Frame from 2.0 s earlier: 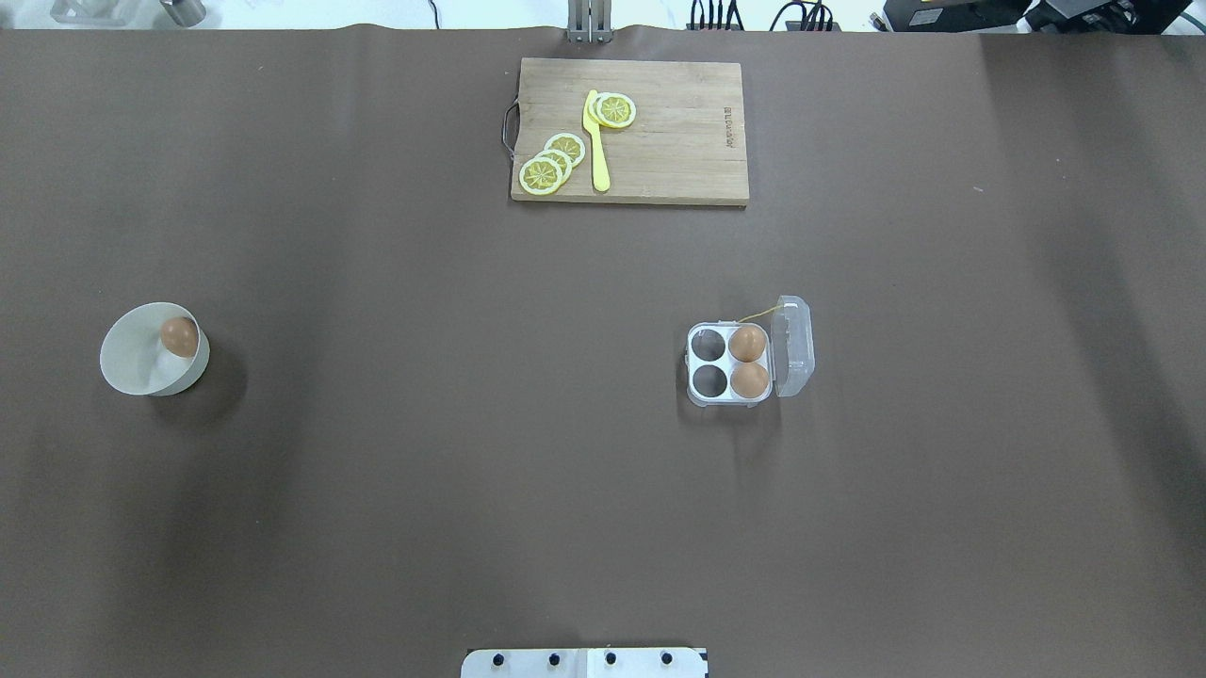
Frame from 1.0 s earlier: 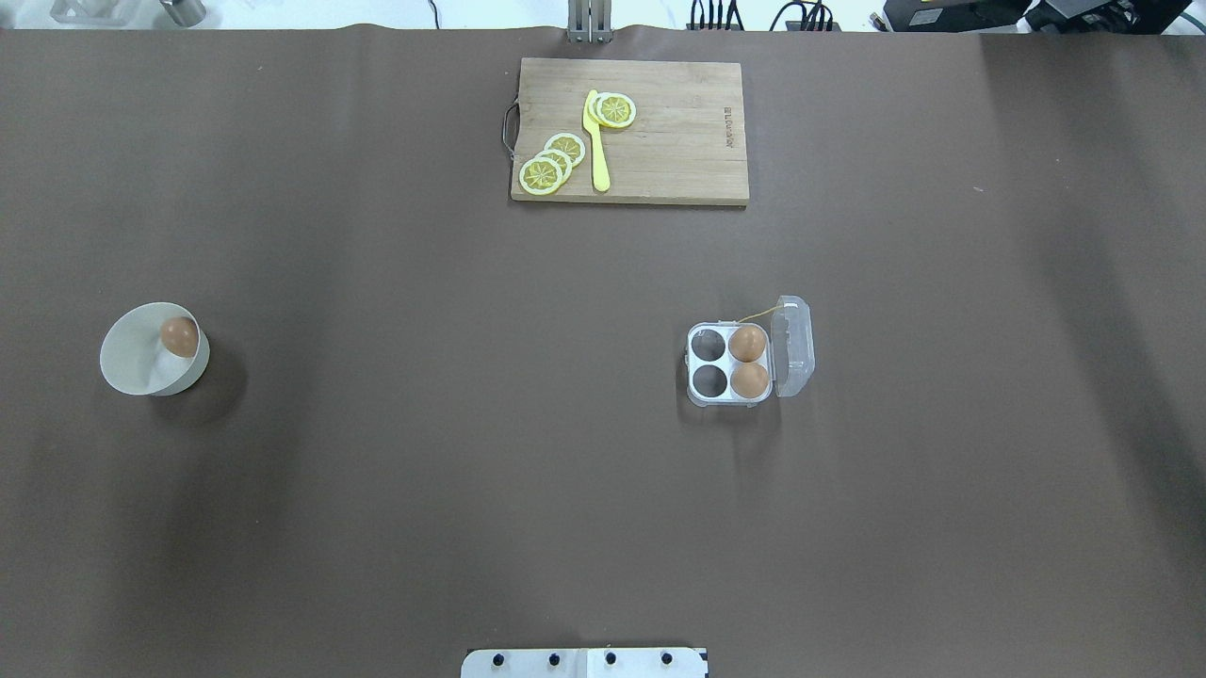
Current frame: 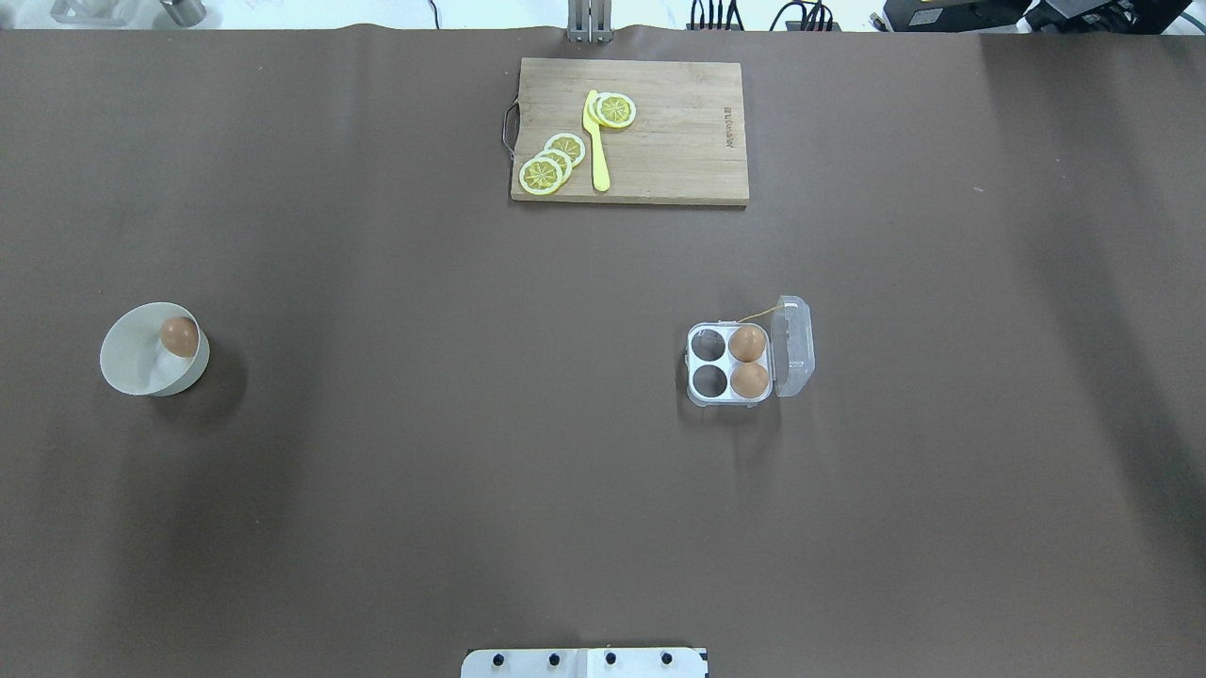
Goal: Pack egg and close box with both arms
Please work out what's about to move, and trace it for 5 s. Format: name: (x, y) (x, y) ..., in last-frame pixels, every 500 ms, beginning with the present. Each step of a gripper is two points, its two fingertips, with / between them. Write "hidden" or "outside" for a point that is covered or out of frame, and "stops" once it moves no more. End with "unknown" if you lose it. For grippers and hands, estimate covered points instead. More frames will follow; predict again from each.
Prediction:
robot's left gripper: outside outside outside (34, 242)/(107, 238) (72, 292)/(140, 290) (87, 306)/(155, 305) (119, 320)/(186, 318) (124, 326)/(186, 324) (130, 332)/(187, 331) (136, 342)/(192, 341) (139, 348)/(193, 348)

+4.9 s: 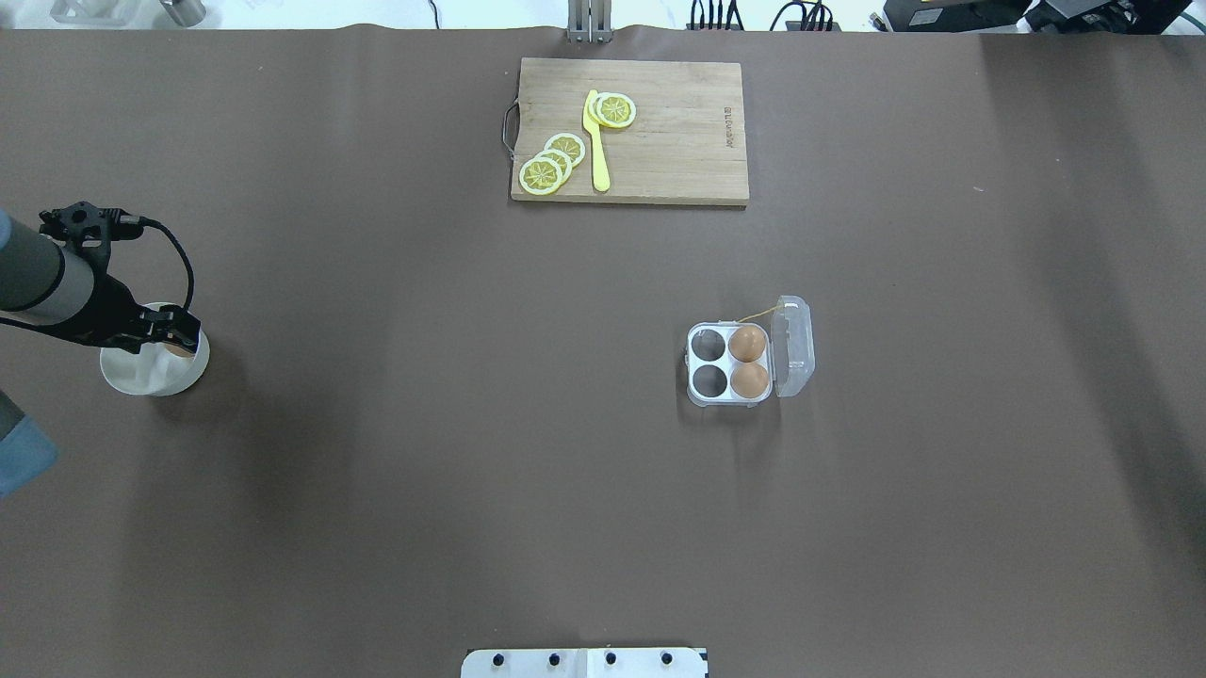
brown egg: (179, 335) (177, 337) (174, 339) (171, 339) (167, 339) (151, 344) (134, 336) (232, 256) (407, 227) (556, 254) (639, 279)
robot's left gripper: (139, 346)/(194, 346) (138, 348)/(192, 349) (138, 349)/(192, 349) (140, 347)/(193, 348) (149, 348)/(188, 349) (143, 349)/(178, 350) (112, 353)/(149, 354) (201, 269)/(236, 270) (402, 237)/(437, 235) (551, 272)/(587, 269) (655, 293)/(691, 291)

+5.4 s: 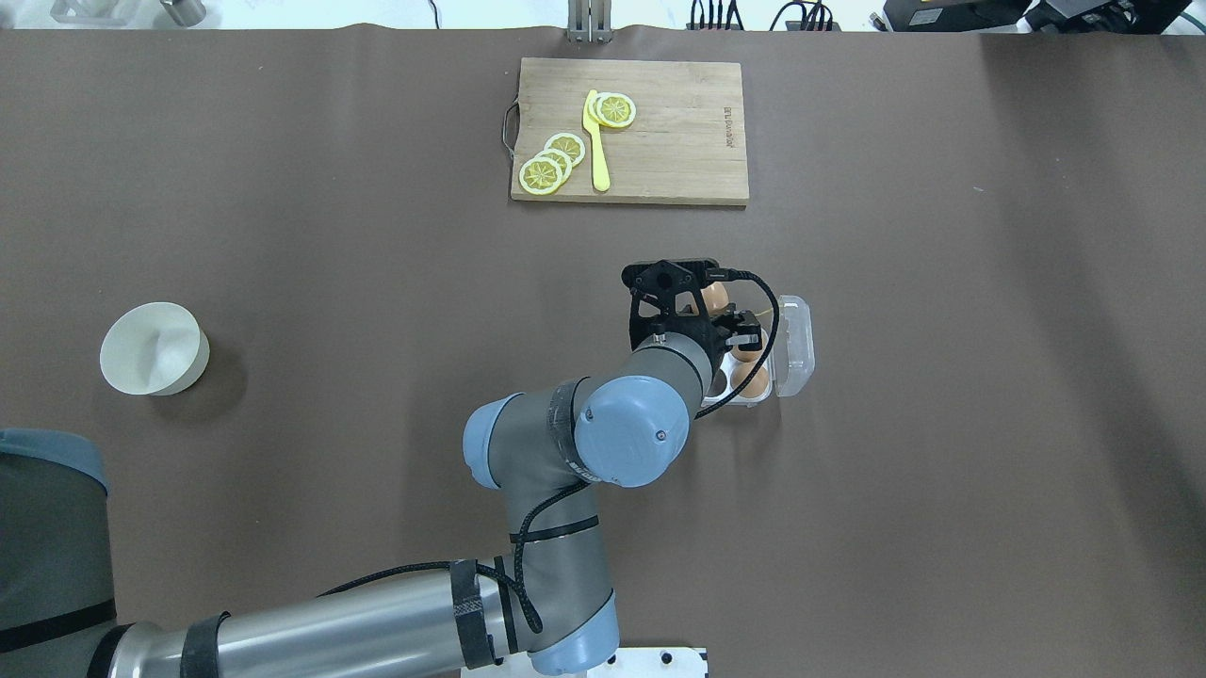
brown egg: (710, 301) (710, 318) (710, 332) stops
robot's left gripper: (694, 314)/(730, 313) (697, 328)/(733, 328) (696, 341)/(732, 342) (695, 346)/(730, 347) (693, 347)/(730, 348) (677, 349)/(749, 351) (677, 331)/(750, 332) (585, 276)/(656, 278) (450, 225)/(530, 226) (328, 197)/(412, 196) (309, 190)/(394, 188)
robot's right gripper: outside outside outside outside outside outside outside (1193, 210)/outside (1066, 243)/(1111, 250) (966, 296)/(966, 296) (845, 332)/(845, 332)

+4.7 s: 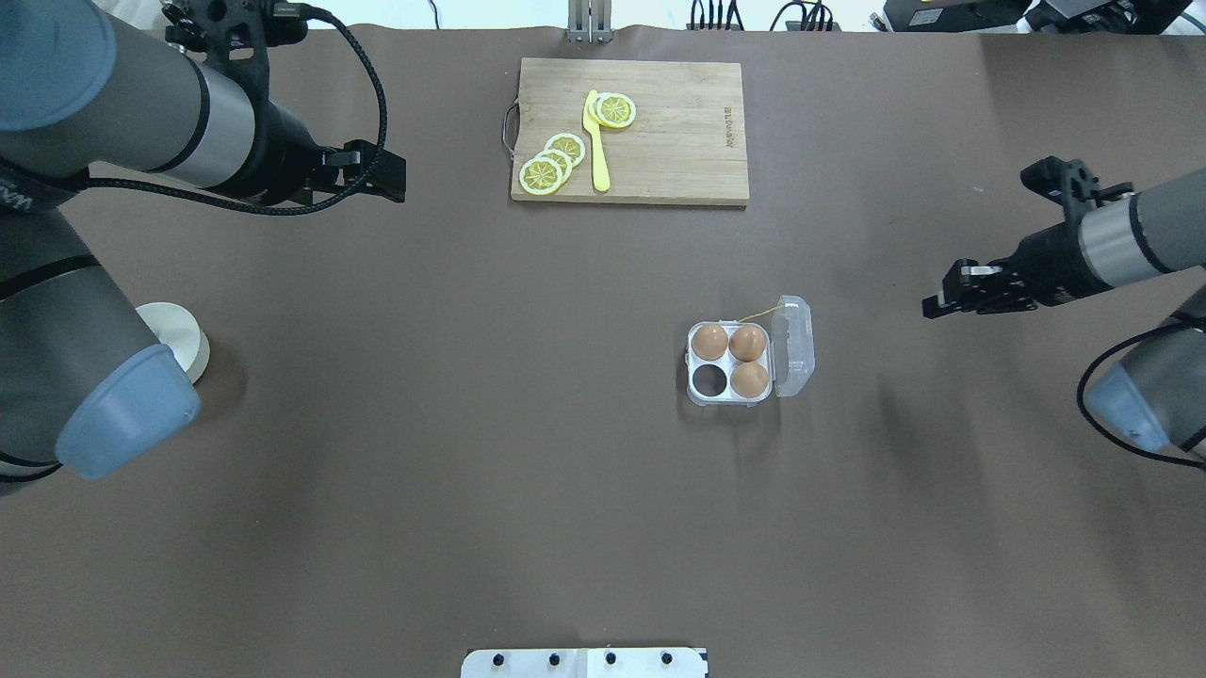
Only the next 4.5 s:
robot's left gripper: (316, 195)/(400, 193) (304, 184)/(389, 182) (296, 180)/(381, 176) (257, 189)/(341, 189) (159, 166)/(246, 165) (13, 136)/(104, 139) outside outside outside outside
robot's right gripper: (922, 312)/(922, 312) (804, 347)/(804, 347) (698, 341)/(698, 341) (666, 292)/(667, 292) (808, 158)/(854, 183) (1015, 130)/(1082, 139) outside outside outside outside

